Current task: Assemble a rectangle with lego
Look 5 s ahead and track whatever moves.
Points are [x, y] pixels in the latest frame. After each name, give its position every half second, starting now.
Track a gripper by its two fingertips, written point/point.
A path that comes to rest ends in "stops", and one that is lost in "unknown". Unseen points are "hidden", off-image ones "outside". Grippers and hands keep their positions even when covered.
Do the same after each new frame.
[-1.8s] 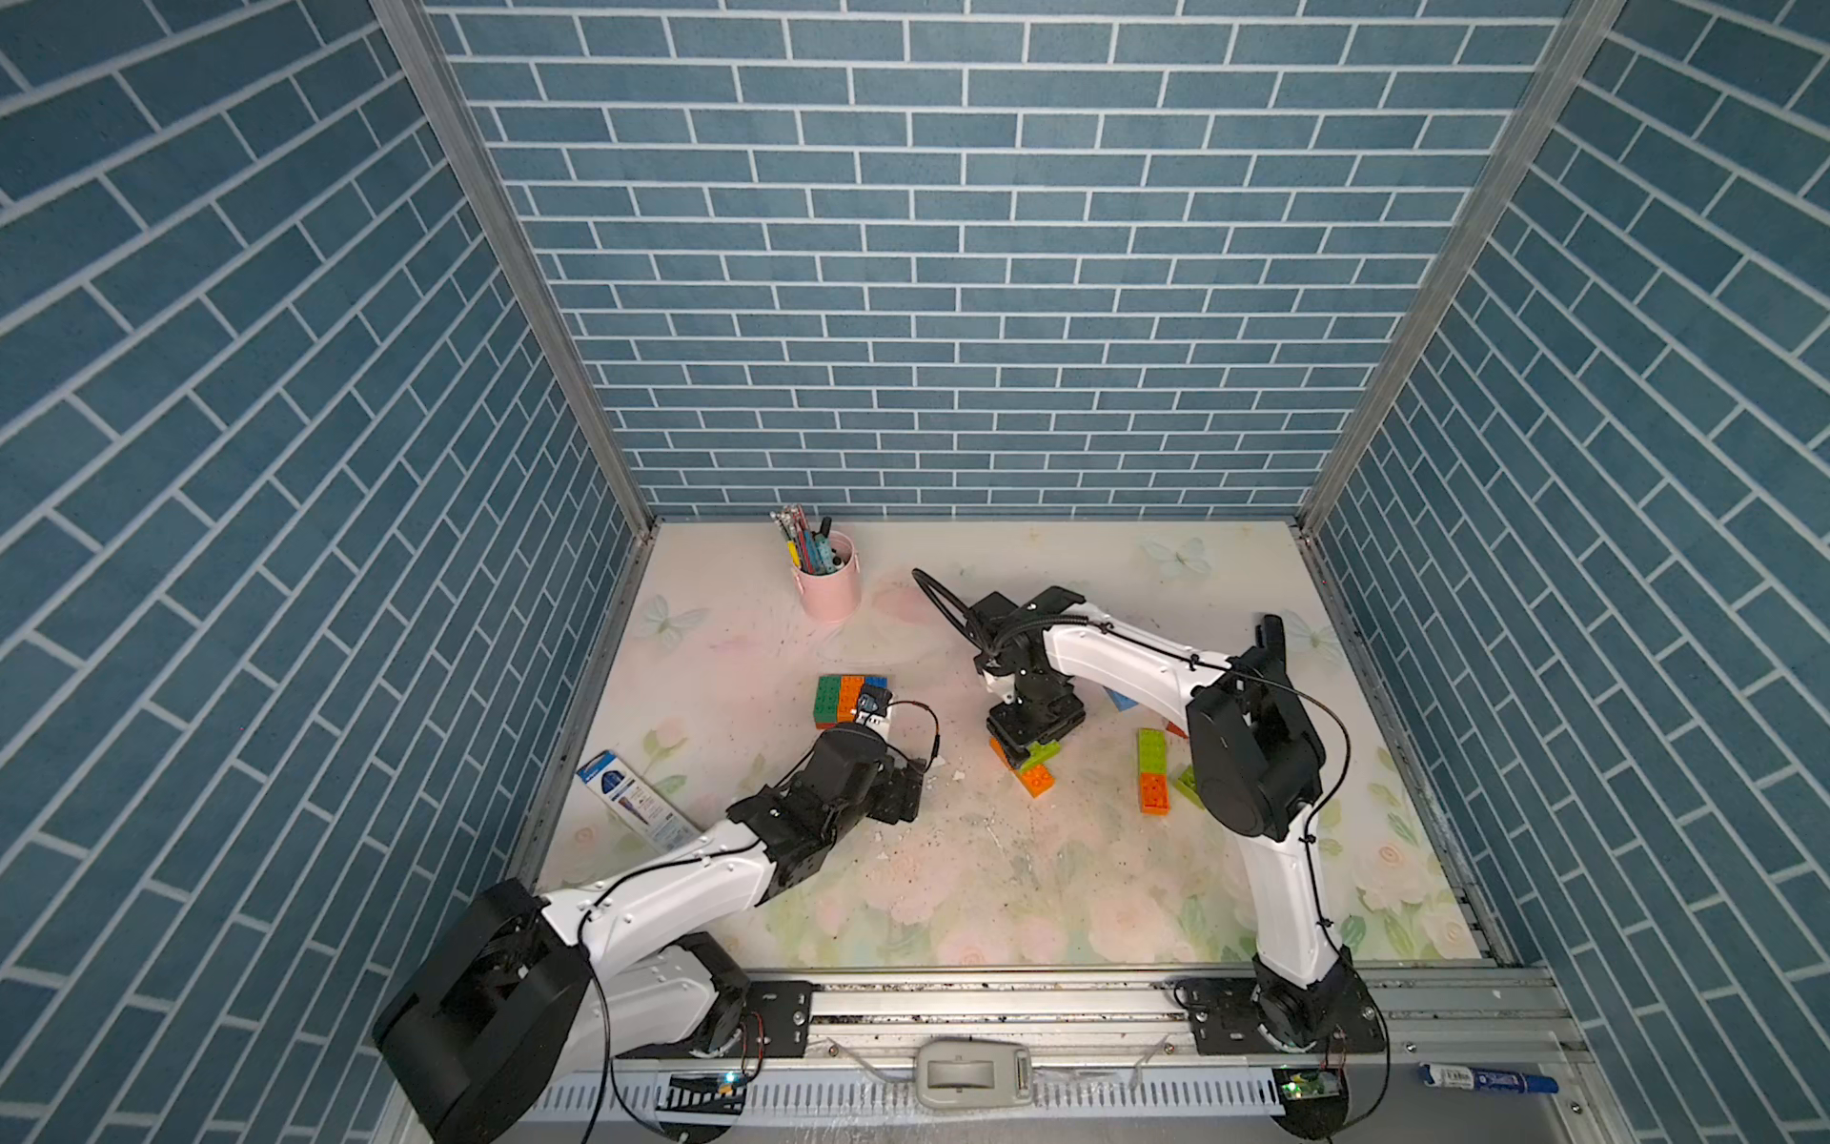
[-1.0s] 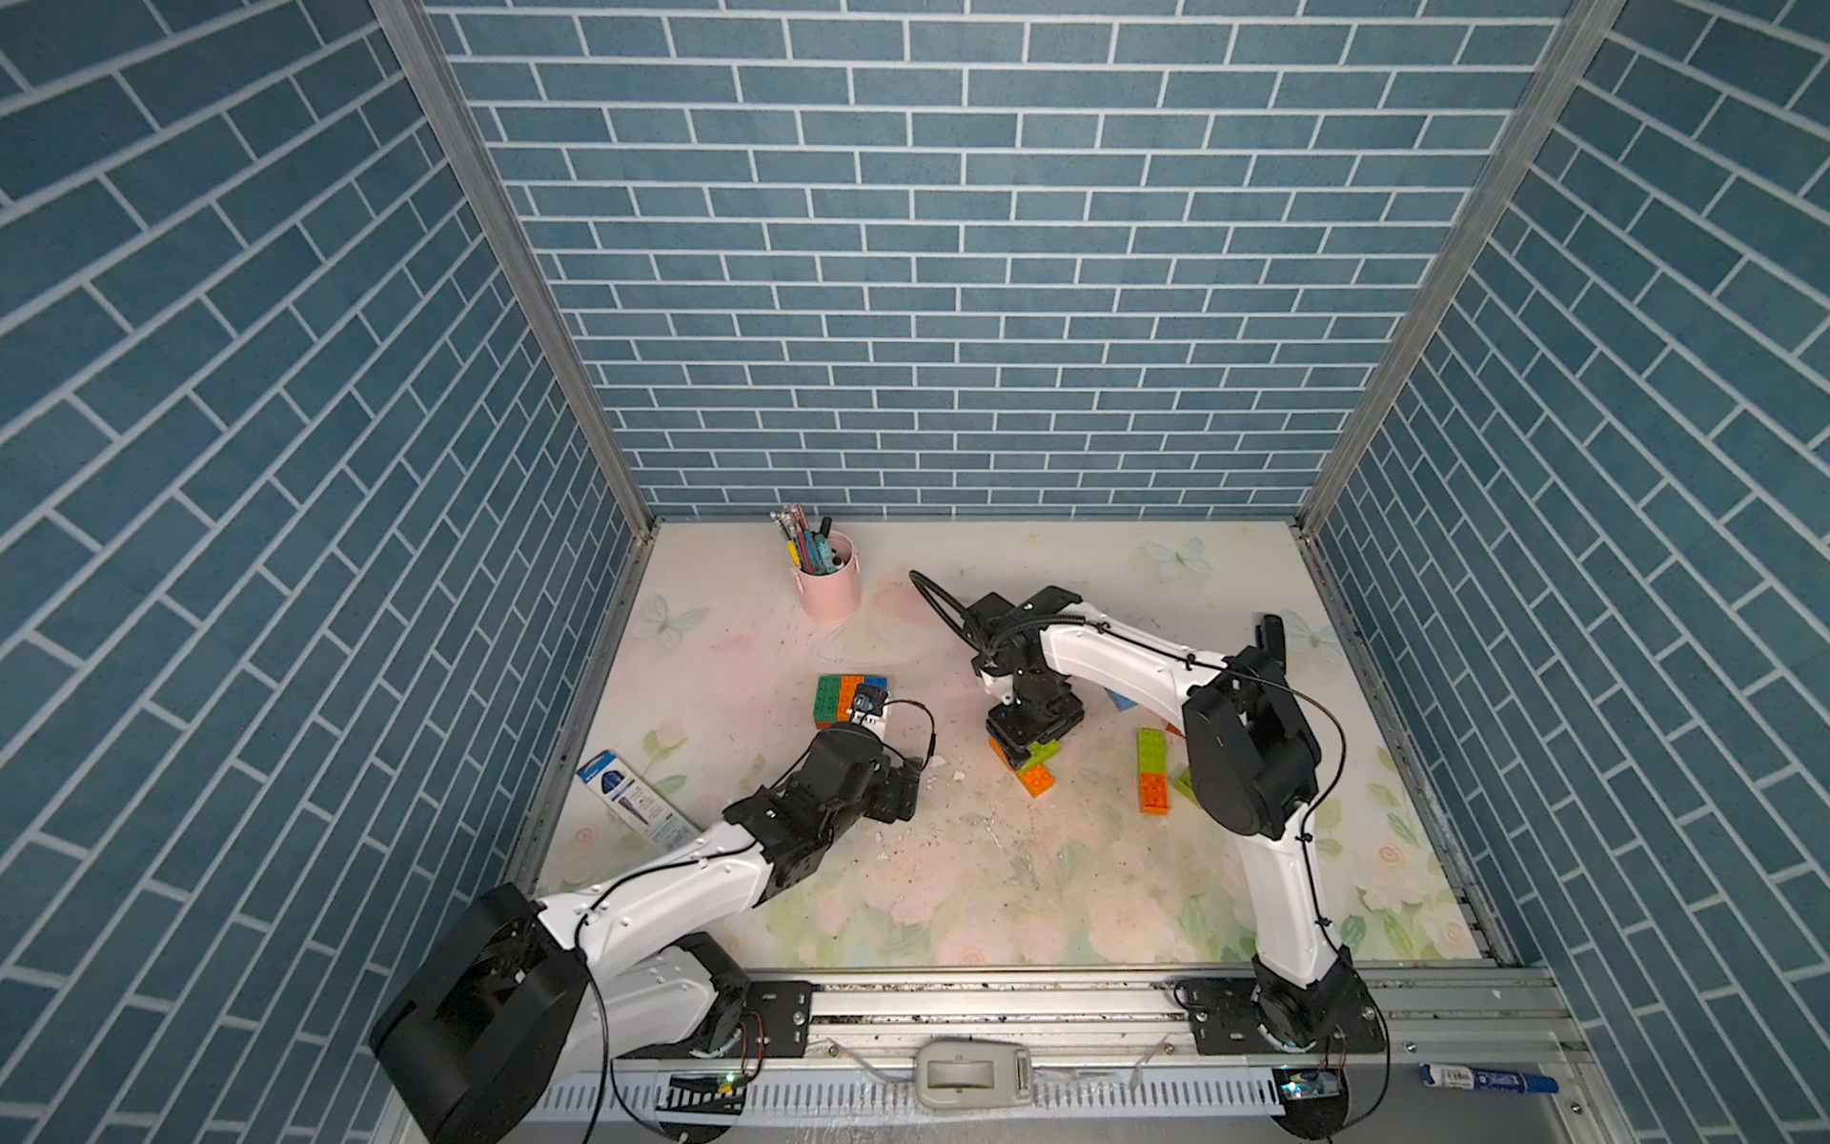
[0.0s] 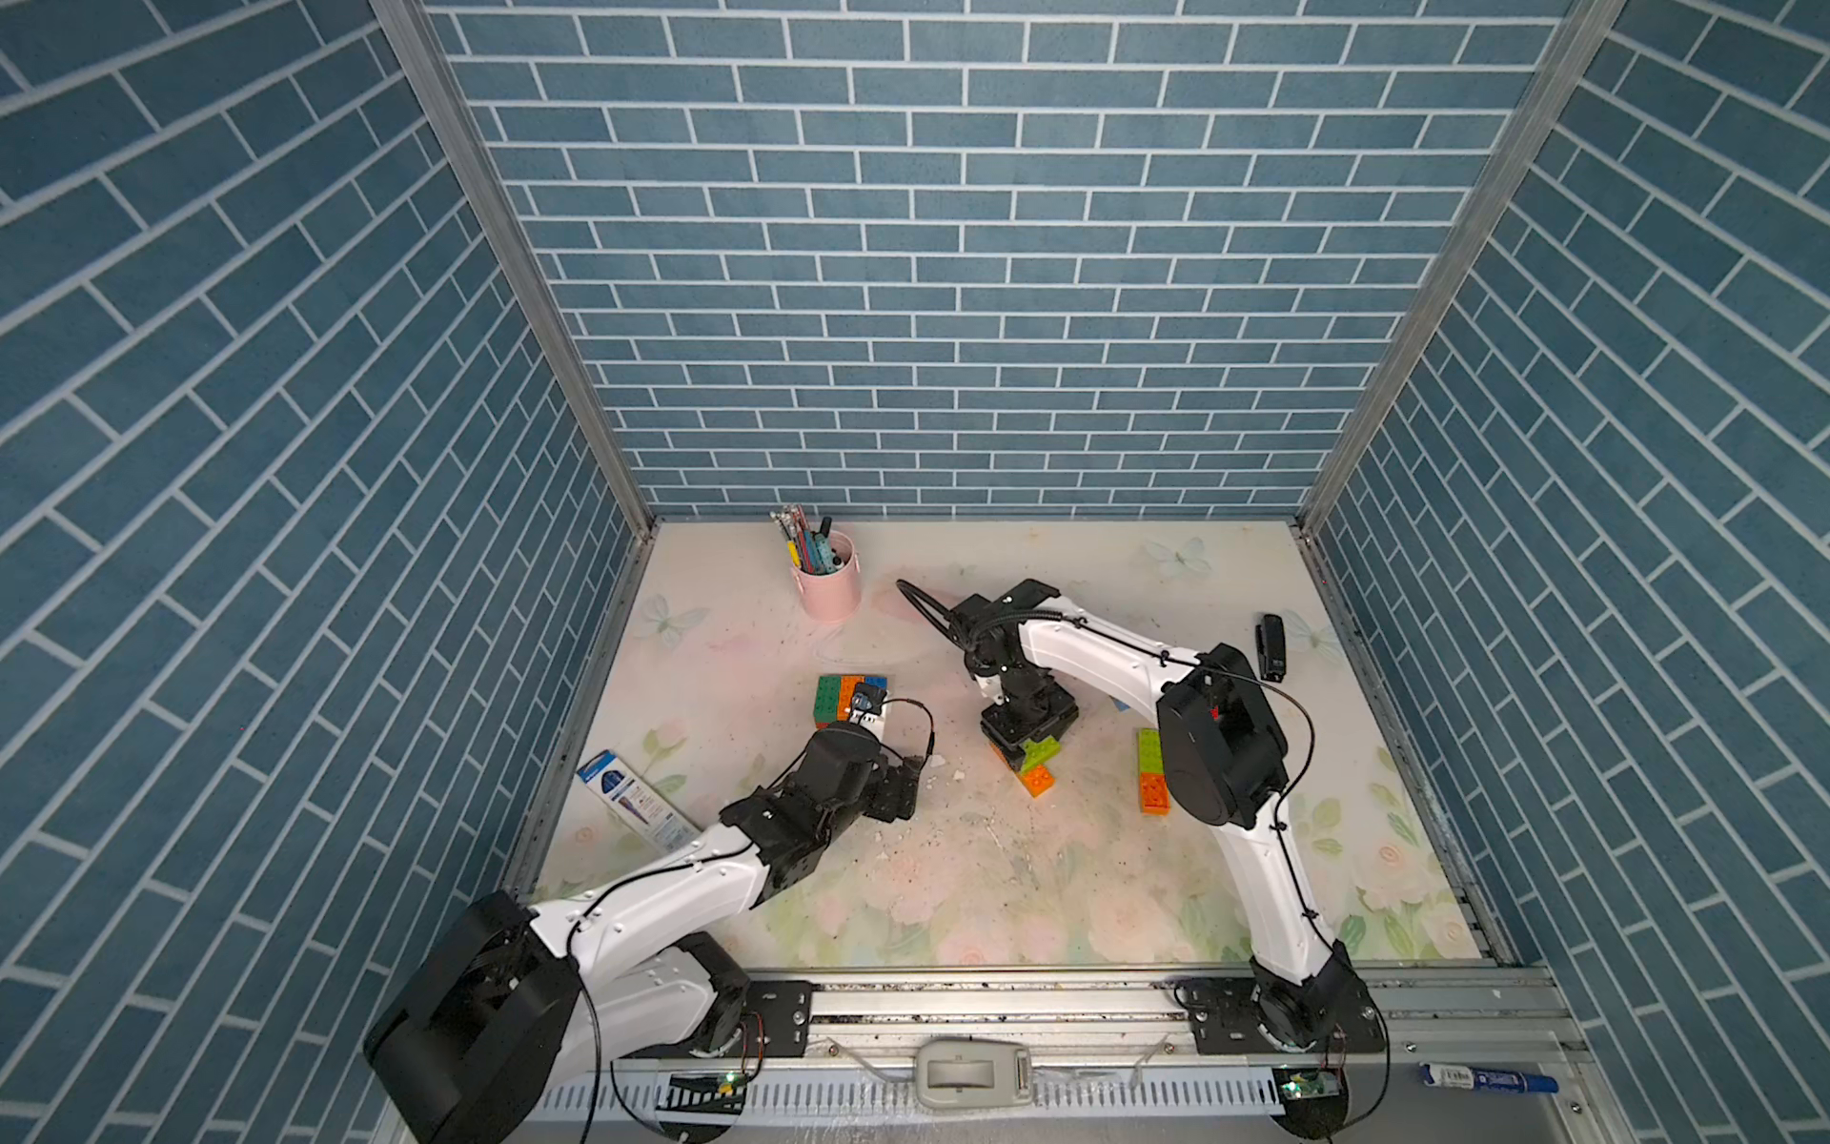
lime green lego brick: [1035, 752] [1032, 748] [1032, 744] [1033, 747] [1035, 752] [1035, 749] [1057, 742] [1078, 735] [1081, 737] [1072, 745] [1064, 752]
robot's right gripper: [1015, 768]/[1050, 742] [1012, 757]/[1047, 733] [1013, 756]/[1048, 733] [1016, 762]/[1051, 738] [1018, 763]/[1052, 738] [1015, 765]/[1050, 740] [1016, 766]/[1050, 740] [1038, 739]/[1076, 721] [1059, 750]/[1098, 732] [1046, 760]/[1084, 742] [1042, 761]/[1079, 742]

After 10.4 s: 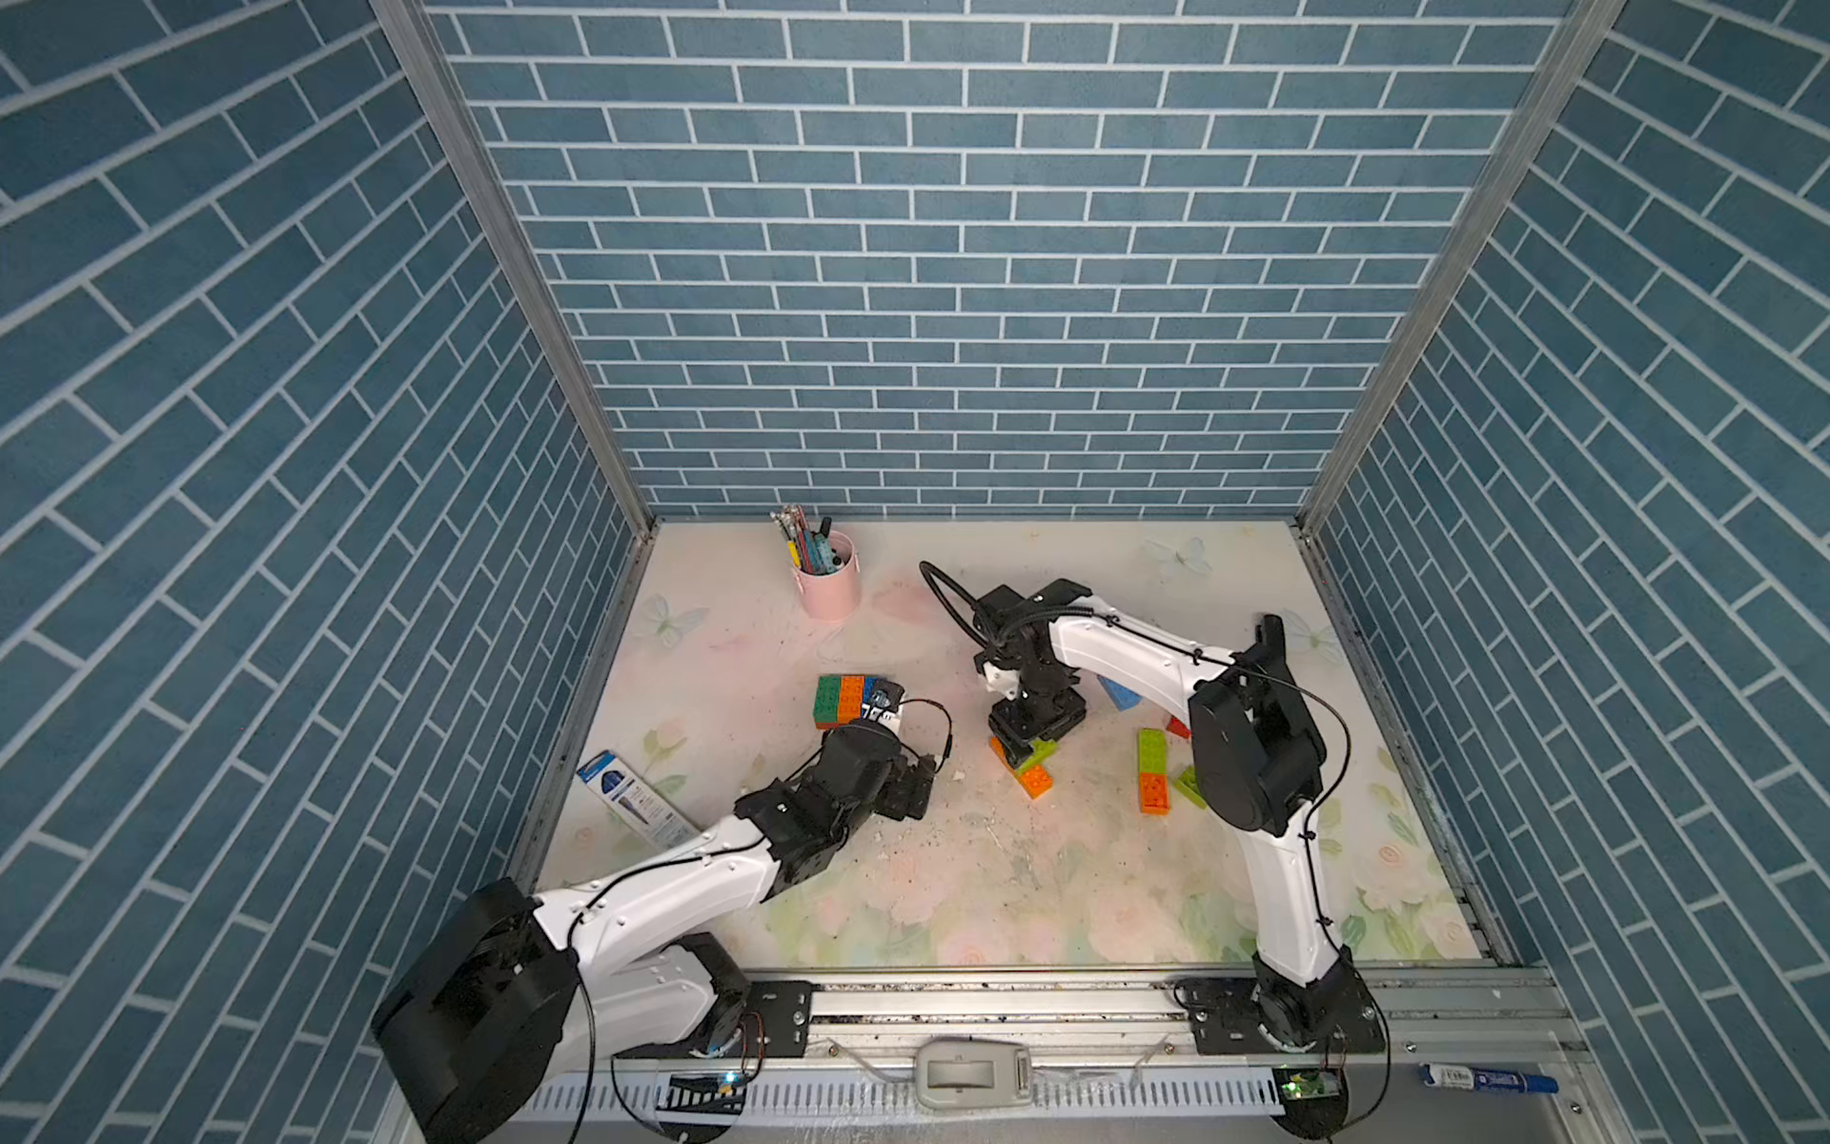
light blue lego brick: [1118, 692] [1118, 692] [1118, 692] [1118, 692] [1118, 692] [1118, 691] [1118, 690] [1118, 689] [1116, 689] [1112, 747] [1103, 823]
robot's left gripper: [869, 740]/[931, 761] [867, 744]/[930, 766] [865, 745]/[928, 768] [865, 744]/[927, 767] [864, 739]/[928, 761] [865, 732]/[929, 754] [902, 722]/[964, 754] [936, 698]/[1004, 731] [902, 696]/[972, 717] [827, 719]/[892, 721] [866, 736]/[930, 749]
robot's right gripper: [1014, 764]/[1048, 741] [1016, 762]/[1050, 739] [1016, 764]/[1050, 741] [1015, 768]/[1049, 744] [1015, 766]/[1049, 742] [1008, 766]/[1055, 735] [1118, 721]/[1156, 717] [1122, 730]/[1169, 728] [1099, 688]/[1136, 687] [1095, 701]/[1115, 699] [1094, 816]/[1116, 824]

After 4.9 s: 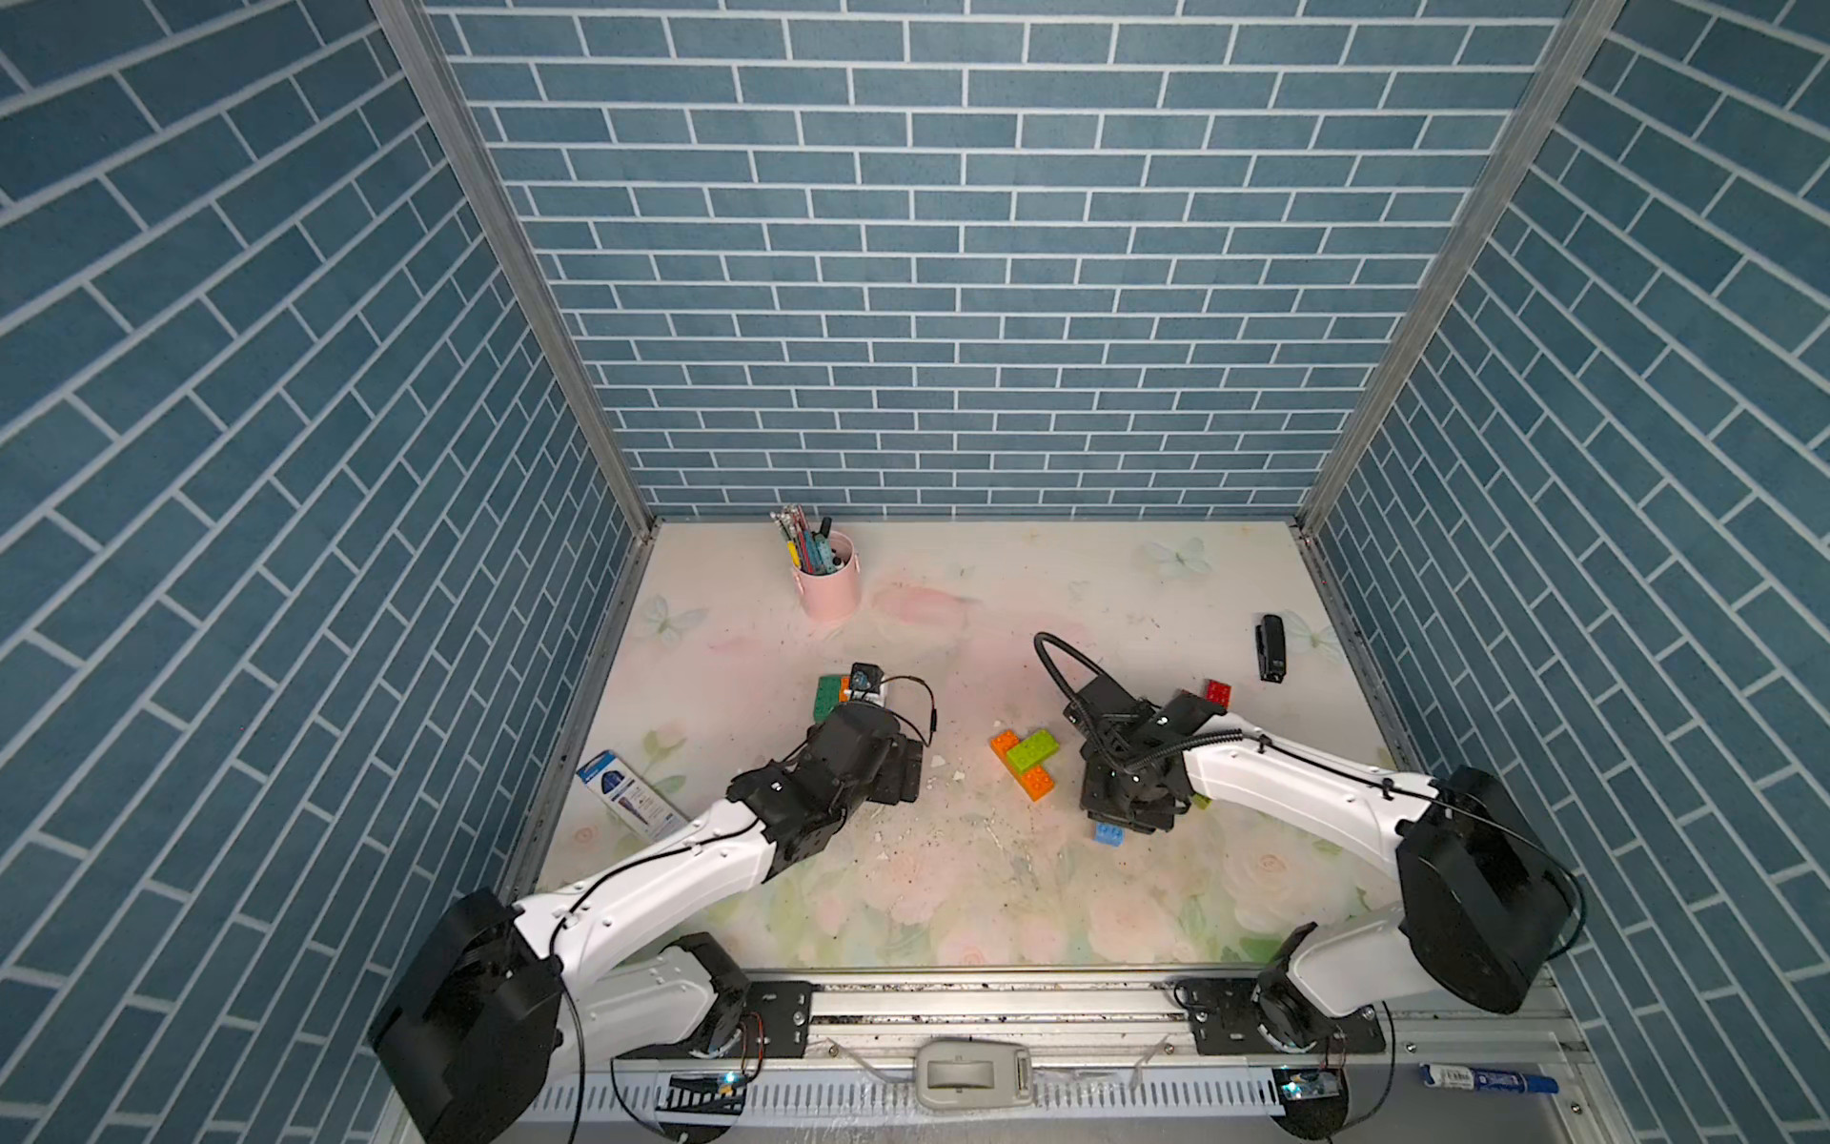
light blue lego brick: [1107, 824] [1087, 818] [1084, 821] [1080, 828] [1078, 832] [1078, 832] [1078, 832] [1049, 764] [1025, 712] [1021, 724] [1021, 729]
robot's left gripper: [850, 736]/[914, 746] [863, 732]/[929, 745] [876, 736]/[942, 751] [875, 737]/[941, 751] [876, 738]/[941, 753] [876, 739]/[941, 755] [875, 739]/[940, 755] [841, 718]/[909, 730] [845, 735]/[912, 755] [893, 740]/[951, 782] [891, 737]/[950, 779]
robot's right gripper: [1099, 808]/[1120, 814] [1079, 792]/[1120, 809] [1056, 808]/[1104, 806] [1052, 828]/[1107, 815] [1051, 841]/[1105, 826] [1050, 834]/[1100, 820] [1053, 833]/[1097, 819] [1029, 747]/[1069, 726] [1006, 713]/[1042, 691] [1005, 731]/[1038, 708] [1003, 734]/[1035, 711]

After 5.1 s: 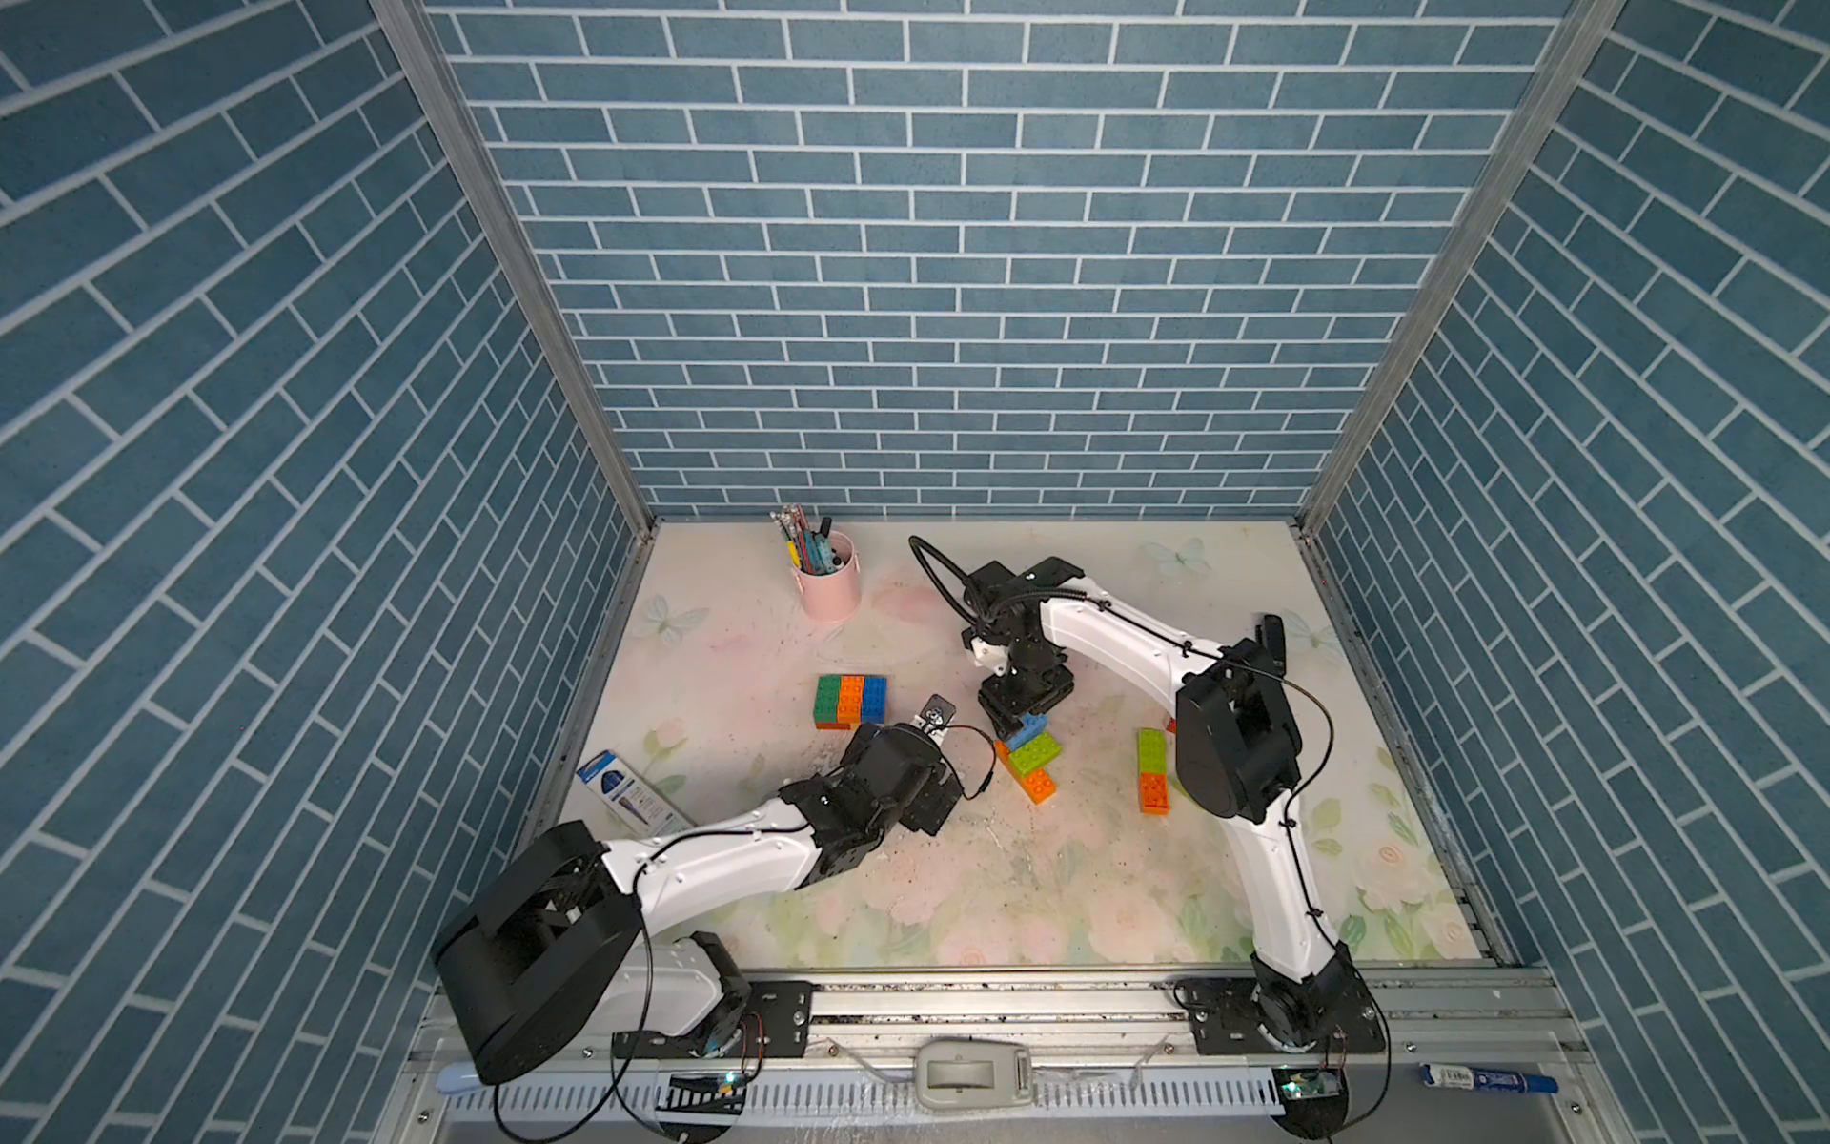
robot's left gripper: [890, 737]/[949, 778] [889, 739]/[948, 780] [887, 740]/[946, 782] [887, 740]/[946, 781] [886, 740]/[946, 782] [883, 741]/[943, 782] [883, 739]/[943, 779] [881, 735]/[942, 775] [877, 731]/[940, 769] [875, 724]/[938, 762] [1019, 722]/[1070, 778]
robot's right gripper: [1003, 736]/[1035, 713] [1000, 737]/[1032, 714] [998, 743]/[1031, 720] [999, 744]/[1033, 722] [1000, 745]/[1035, 725] [1000, 748]/[1035, 728] [998, 753]/[1036, 734] [978, 730]/[1015, 712] [972, 744]/[1017, 718] [1003, 696]/[1048, 679] [1182, 708]/[1226, 722]

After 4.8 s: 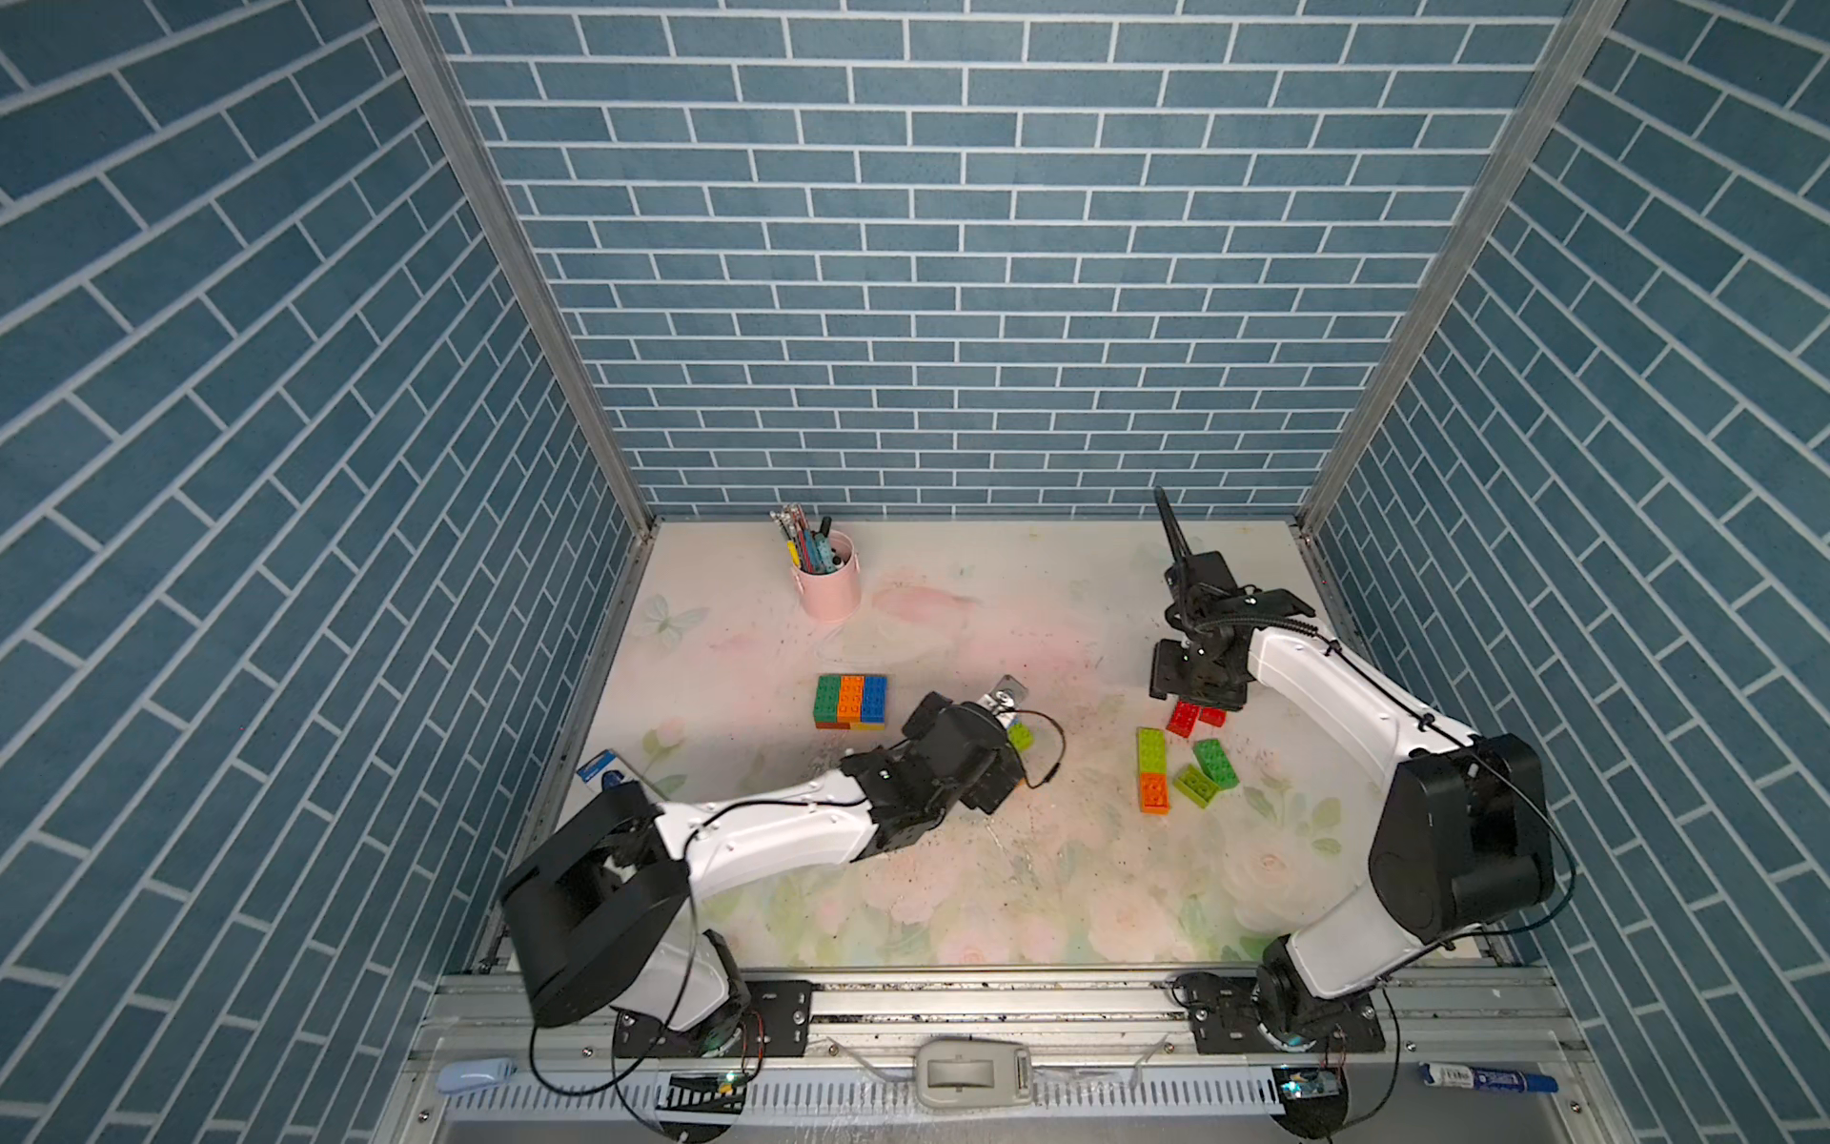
red lego brick: [1184, 715] [1184, 718] [1145, 742] [1107, 766] [1080, 780] [1072, 779] stops
robot's left gripper: [954, 708]/[1010, 757] [1031, 730]/[1082, 789] [993, 723]/[1046, 777] [857, 703]/[924, 723] [861, 710]/[927, 728] [863, 712]/[929, 731] [882, 724]/[948, 747] stops
robot's right gripper: [1158, 688]/[1203, 696] [1171, 712]/[1205, 726] [1170, 715]/[1189, 722] [1074, 753]/[1095, 756] [1047, 779]/[1077, 791] [1051, 750]/[1093, 754] [1045, 768]/[1089, 756] [1031, 787]/[1075, 773] stops

